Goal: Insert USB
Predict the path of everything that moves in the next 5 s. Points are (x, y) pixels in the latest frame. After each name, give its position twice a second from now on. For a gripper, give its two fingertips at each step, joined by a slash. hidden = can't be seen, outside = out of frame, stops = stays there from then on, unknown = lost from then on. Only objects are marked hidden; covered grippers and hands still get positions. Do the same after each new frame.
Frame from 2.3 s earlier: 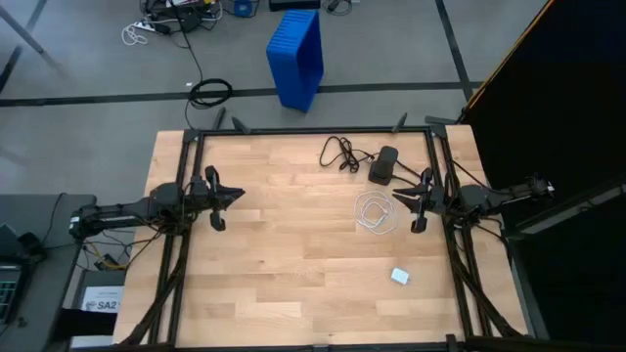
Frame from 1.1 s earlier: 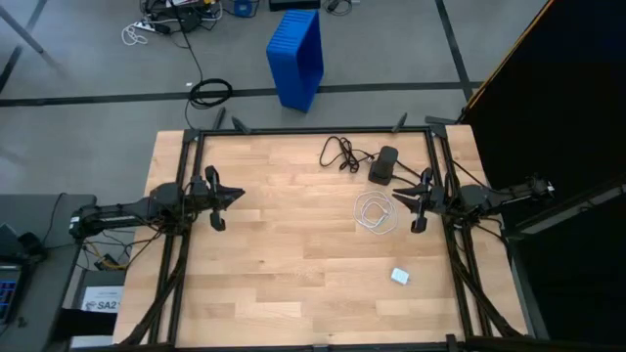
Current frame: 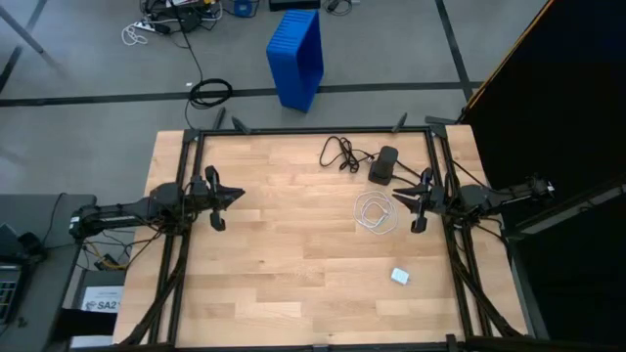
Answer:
robot's right gripper: (393, 193)/(393, 191) (393, 193)/(393, 191) (398, 188)/(399, 184) (438, 184)/(438, 182) (383, 182)/(383, 180) (371, 213)/(372, 210) (380, 217)/(381, 211) (382, 222)/(383, 210) (377, 219)/(377, 214) (367, 217)/(367, 216) (375, 219)/(377, 213)

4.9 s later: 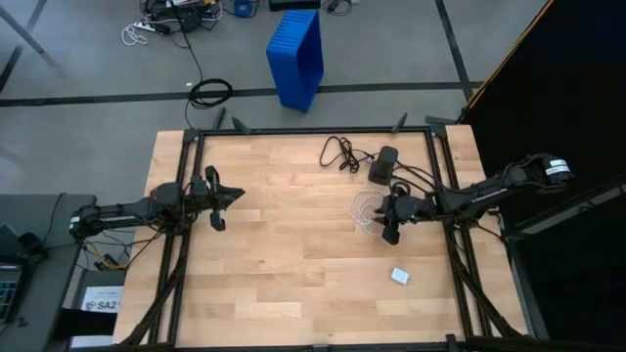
white coiled USB cable: (372, 213) (372, 213) (368, 218) (368, 218) (366, 216) (369, 217) (349, 229) (329, 242) stops
robot's right gripper: (372, 219)/(374, 213) (376, 222)/(377, 216) (368, 226)/(369, 219) (372, 228)/(373, 222) (367, 226)/(368, 222) (365, 226)/(365, 226) (341, 248)/(341, 248) (328, 249)/(328, 249) (336, 254)/(334, 244) (391, 287)/(390, 272) (398, 286)/(400, 267)

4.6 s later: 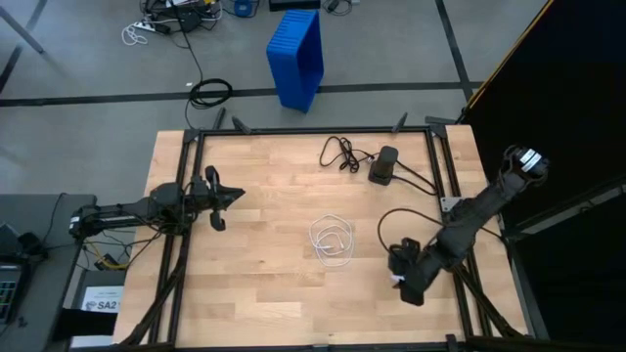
white USB charger block: (400, 276) (399, 276) (396, 274) (359, 252) (330, 233) (331, 223) (326, 217) (322, 215) (323, 214) (322, 213) (310, 210)
robot's left gripper: (245, 193)/(245, 193) (245, 193)/(245, 193) (245, 193)/(245, 193) (245, 193)/(245, 193) (243, 190)/(243, 190) (256, 200)/(256, 202) (286, 205)/(287, 222) (311, 201)/(314, 221) (324, 200)/(327, 220) (327, 207)/(328, 219) (318, 206)/(320, 215)
robot's right gripper: (394, 286)/(394, 272) (398, 286)/(401, 267) (396, 278)/(397, 269) (349, 264)/(349, 255) (329, 240)/(328, 231) (330, 226)/(330, 217) (324, 229)/(323, 220) (321, 219)/(320, 211) (322, 221)/(320, 212) (322, 220)/(321, 212) (324, 221)/(322, 206)

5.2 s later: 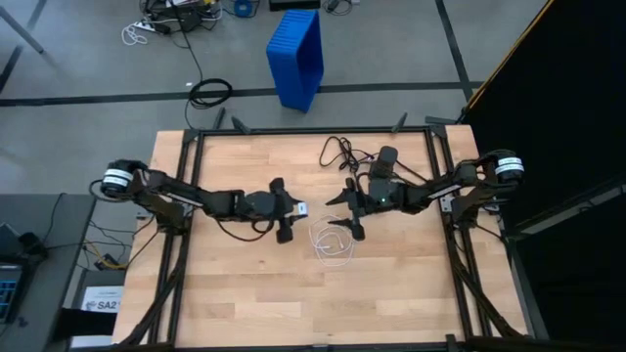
white USB charger block: (301, 208) (302, 206) (304, 211) (303, 210) (302, 208) (301, 206) (298, 206) (295, 201) (304, 198) (308, 197) (309, 198)
robot's left gripper: (306, 205)/(307, 214) (306, 203)/(308, 212) (309, 206)/(310, 216) (308, 207)/(309, 216) (308, 206)/(309, 215) (305, 202)/(308, 211) (299, 198)/(302, 207) (298, 196)/(301, 205) (309, 191)/(312, 200) (308, 190)/(311, 198) (313, 197)/(316, 206)
robot's right gripper: (328, 222)/(326, 207) (337, 248)/(334, 240) (329, 252)/(327, 245) (328, 249)/(327, 243) (329, 247)/(328, 244) (324, 239)/(324, 238) (327, 228)/(327, 227) (304, 213)/(306, 203) (300, 199)/(305, 186) (304, 196)/(308, 187) (307, 192)/(307, 191)

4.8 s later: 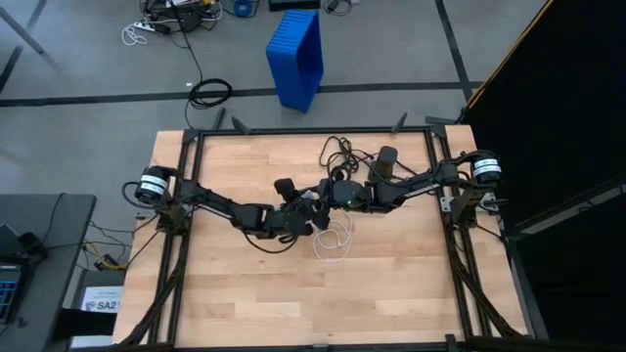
white USB charger block: (309, 197) (309, 200) (310, 201) (313, 192) (315, 190) (315, 187) (316, 191) (317, 189) (317, 193) (314, 204) (314, 211)
robot's left gripper: (311, 192)/(314, 200) (313, 197)/(315, 206) (308, 193)/(311, 202) (312, 184)/(318, 191) (316, 185)/(322, 193) (316, 185)/(322, 193) (317, 186)/(323, 194) (317, 186)/(323, 194) (316, 189)/(322, 201) (301, 196)/(306, 211) (313, 204)/(316, 220)
robot's right gripper: (306, 194)/(308, 187) (307, 194)/(307, 194) (324, 185)/(326, 181) (320, 205)/(323, 195) (310, 194)/(318, 180) (315, 187)/(316, 187) (312, 194)/(317, 185) (311, 190)/(316, 182) (311, 193)/(313, 189) (307, 213)/(307, 209) (308, 218)/(308, 214)

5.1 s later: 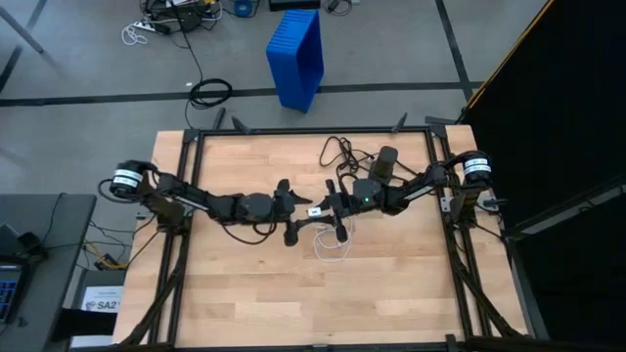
white coiled USB cable: (333, 234) (333, 234) (333, 234) (333, 234) (333, 233) (333, 232) (331, 230) (330, 228) (330, 227) (330, 226) (324, 219)
white USB charger block: (314, 211) (314, 211) (310, 211) (299, 209) stops
robot's left gripper: (314, 203)/(317, 219) (318, 205)/(320, 217) (319, 209)/(320, 214) (297, 206)/(298, 210) (299, 207)/(300, 212) stops
robot's right gripper: (308, 219)/(308, 214) (308, 219)/(307, 215) (308, 218)/(307, 214) (319, 218)/(317, 207) (324, 229)/(323, 221) (322, 231)/(322, 224) (322, 229)/(321, 224) (320, 227)/(320, 222) (323, 222)/(323, 218) (324, 219)/(324, 219) (316, 204)/(316, 204)

